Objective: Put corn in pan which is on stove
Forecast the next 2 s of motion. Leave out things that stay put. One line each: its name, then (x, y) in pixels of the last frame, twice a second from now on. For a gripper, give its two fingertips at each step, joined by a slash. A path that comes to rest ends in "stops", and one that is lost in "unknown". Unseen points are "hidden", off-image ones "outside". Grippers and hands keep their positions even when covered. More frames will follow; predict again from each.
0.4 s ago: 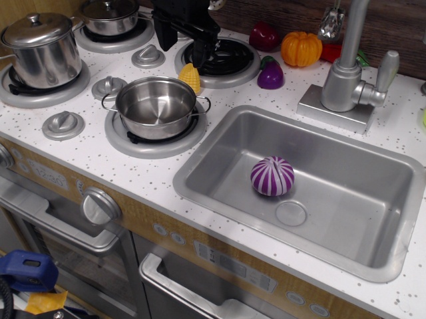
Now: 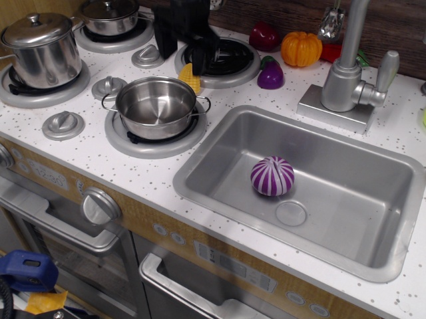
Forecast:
yellow toy corn: (189, 79) (188, 79) (186, 79) (171, 45) (158, 45)
black robot gripper: (166, 59)/(198, 76) (170, 74)/(199, 88) (173, 82)/(196, 94) (156, 47)/(182, 62) (142, 48)/(170, 64)

